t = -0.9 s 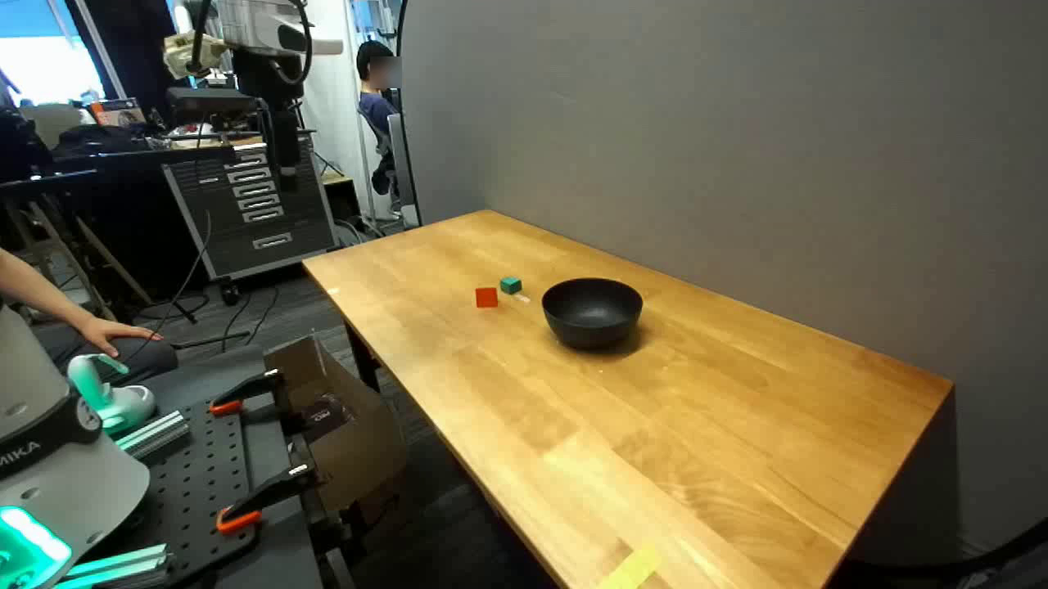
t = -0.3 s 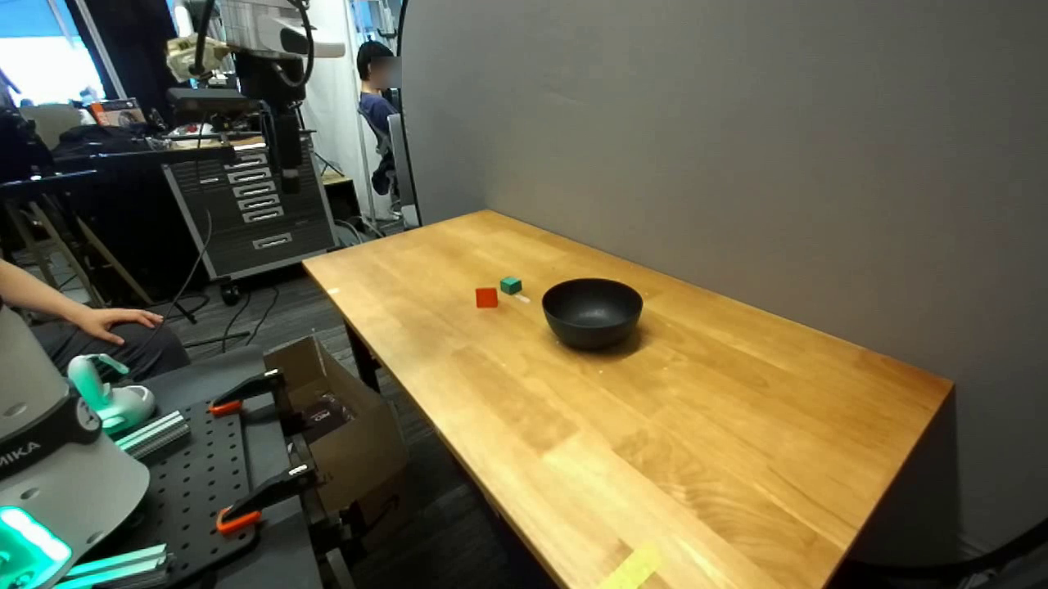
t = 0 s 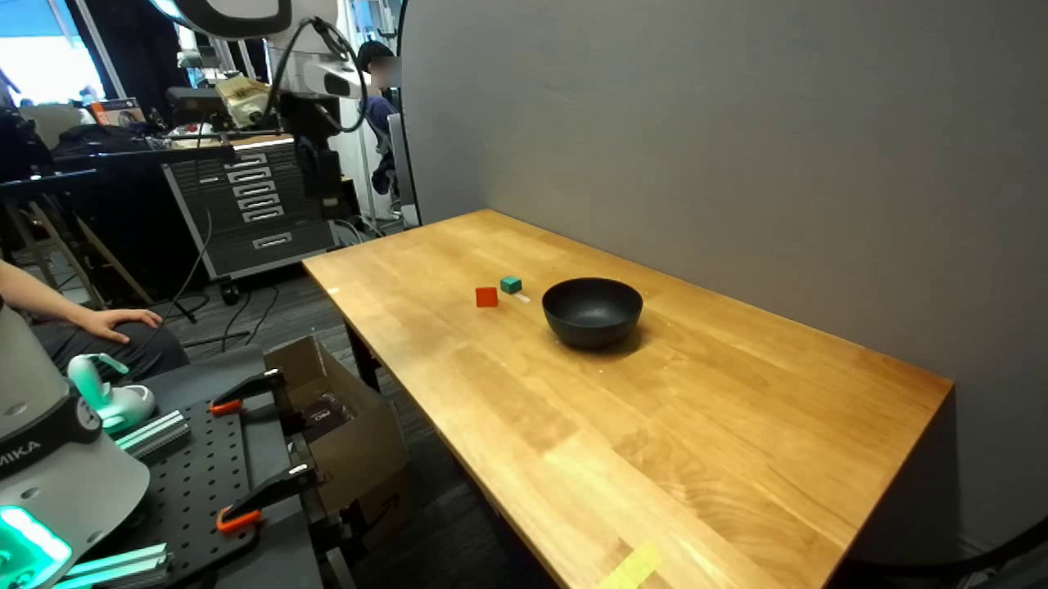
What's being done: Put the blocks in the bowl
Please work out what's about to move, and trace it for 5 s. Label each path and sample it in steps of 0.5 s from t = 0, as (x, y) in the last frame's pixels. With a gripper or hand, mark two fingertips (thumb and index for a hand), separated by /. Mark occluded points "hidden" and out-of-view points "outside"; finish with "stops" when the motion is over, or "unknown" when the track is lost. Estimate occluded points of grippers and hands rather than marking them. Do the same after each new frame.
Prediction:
red block: (486, 298) (486, 298) (486, 298) (486, 298) (486, 298) (491, 295) (521, 266) (573, 281) (603, 323) stops
hand on the left: outside (6, 217)/(16, 227) (21, 201)/(39, 214) (32, 214)/(54, 228) (26, 227)/(46, 240) outside outside (2, 239)/(8, 247) (6, 219)/(20, 229) (31, 213)/(53, 224) (57, 218)/(77, 228)
gripper: (331, 219)/(315, 199) (394, 258)/(367, 244) (462, 271)/(428, 265) (504, 273)/(467, 271) (508, 287)/(472, 285) (501, 294)/(483, 293) (529, 256)/(512, 258) (571, 239)/(554, 247) (548, 243)/(518, 251) (511, 252)/(482, 250) (515, 271)/(486, 265)

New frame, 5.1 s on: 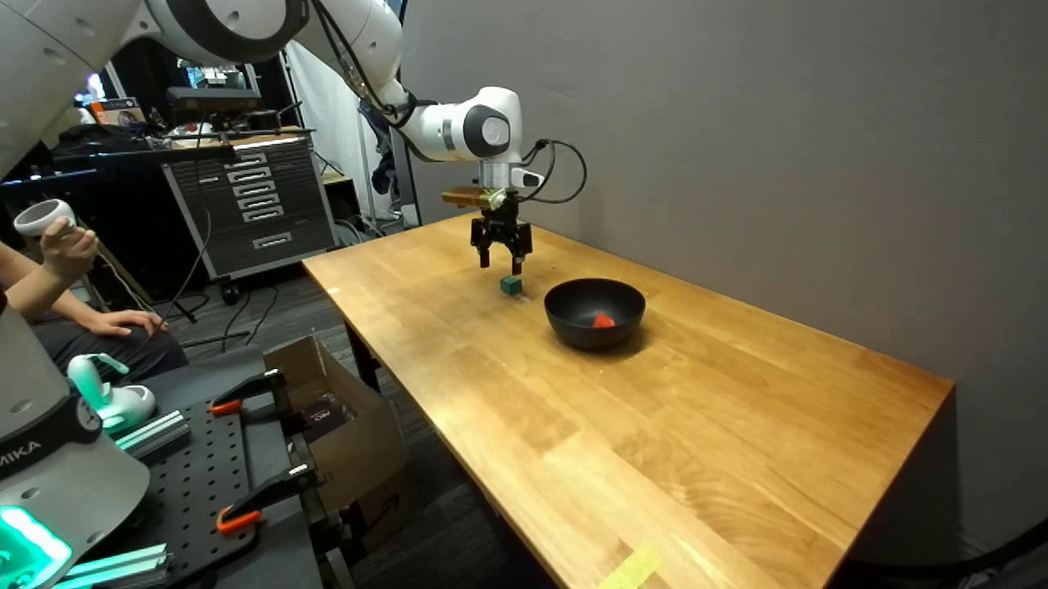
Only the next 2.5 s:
green block: (511, 285) (512, 285) (519, 282) (554, 263) (576, 274) (587, 312)
hand on the left: (61, 219)/(80, 229) (54, 223)/(73, 232) (10, 224)/(29, 232) outside outside outside
gripper: (516, 273)/(487, 267) (521, 286)/(493, 280) (524, 285)/(511, 283) (563, 253)/(550, 255) (580, 263)/(563, 268) (525, 263)/(499, 261)

